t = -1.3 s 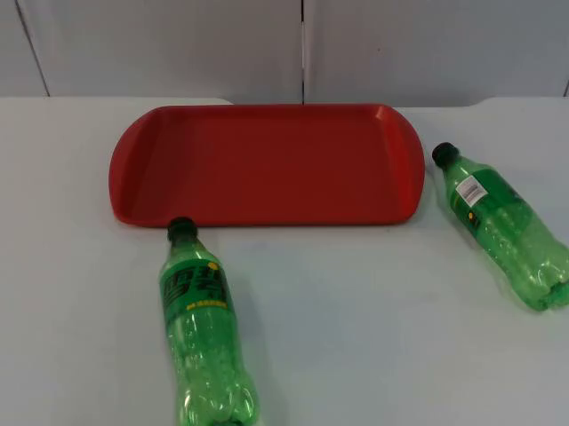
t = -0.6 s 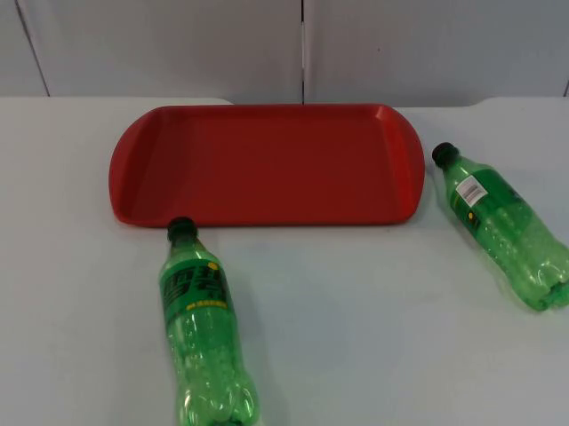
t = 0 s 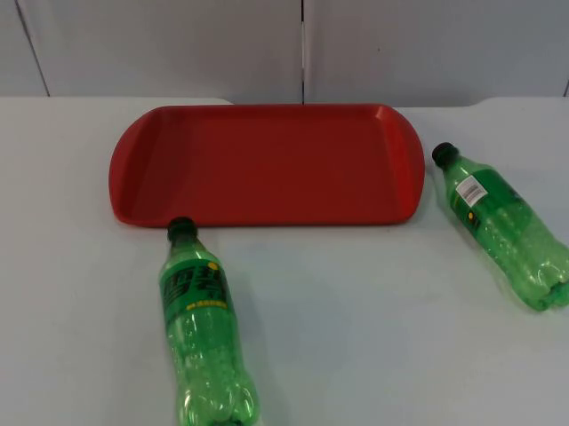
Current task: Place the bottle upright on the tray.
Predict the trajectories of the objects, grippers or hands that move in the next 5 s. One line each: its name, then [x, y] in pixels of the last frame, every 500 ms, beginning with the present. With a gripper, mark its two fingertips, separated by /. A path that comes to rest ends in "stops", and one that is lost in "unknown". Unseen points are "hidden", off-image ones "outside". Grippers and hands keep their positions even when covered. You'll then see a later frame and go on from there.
robot's left gripper: outside outside outside outside outside outside/[33, 158] [29, 249]/[148, 218] [120, 253]/[224, 235] [150, 279]/[246, 262] [147, 277]/[235, 264] [156, 293]/[241, 280]

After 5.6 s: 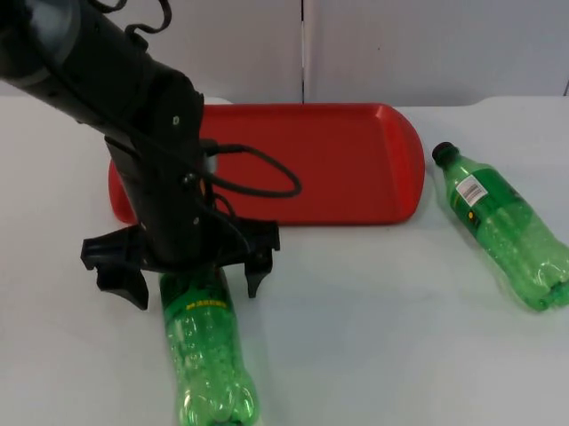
green plastic bottle: [204, 330] [204, 330] [190, 328] [198, 296] [236, 49] [218, 17] [213, 13] [203, 32] [204, 50] [205, 67] [206, 86]
robot's left gripper: [158, 298]/[243, 288] [159, 314]/[243, 305] [178, 314]/[224, 310] [189, 270]/[235, 264] outside outside outside outside outside [196, 18]/[231, 23] [200, 48]/[233, 54]

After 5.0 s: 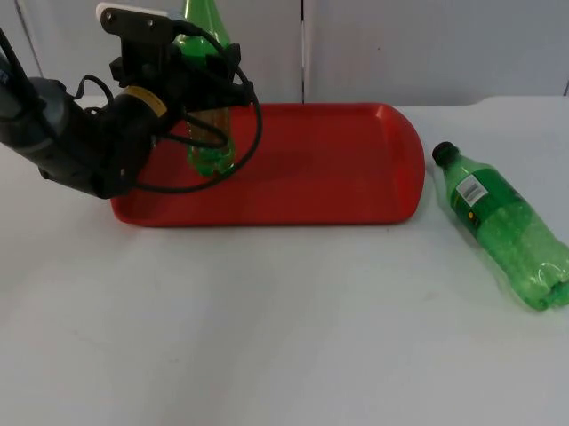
robot's left gripper: [200, 48]/[233, 54] [193, 47]/[242, 55] [192, 48]/[245, 55] [192, 59]/[251, 69] [172, 81]/[234, 87] [154, 101]/[220, 109] [111, 78]/[187, 88] outside outside outside outside

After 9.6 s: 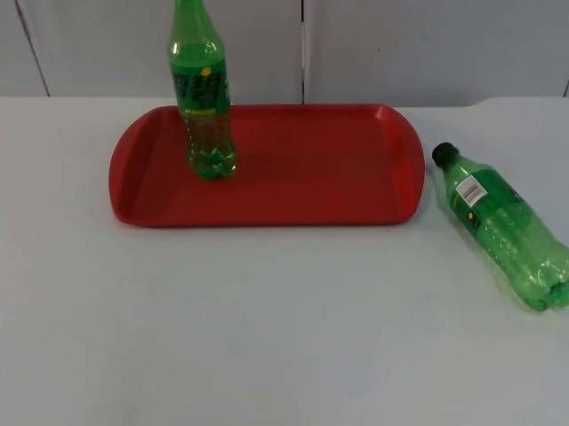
green plastic bottle: [507, 230] [507, 230] [507, 230] [507, 230] [507, 230] [507, 230] [507, 230] [510, 229] [510, 205] [499, 66] [428, 21]
robot's right gripper: outside outside outside [547, 92]/outside [479, 146]/[549, 139] [450, 194]/[515, 184] [439, 214]/[503, 206] [448, 213]/[496, 208] [455, 187]/[495, 184] [469, 23]/[514, 22] outside

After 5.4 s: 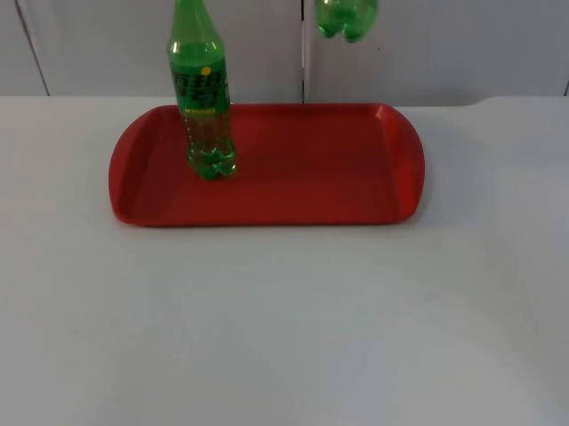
green plastic bottle: [347, 12] [337, 23] [306, 64] [298, 74] [288, 75] [278, 74] [282, 74] stops
robot's right gripper: outside outside [286, 33]/[325, 27] [273, 56]/[309, 49] [267, 59]/[314, 48] [265, 73]/[321, 60] [267, 81]/[322, 68] [270, 85]/[326, 72] [298, 83]/[357, 68] [343, 101]/[407, 84] [407, 100]/[481, 79]

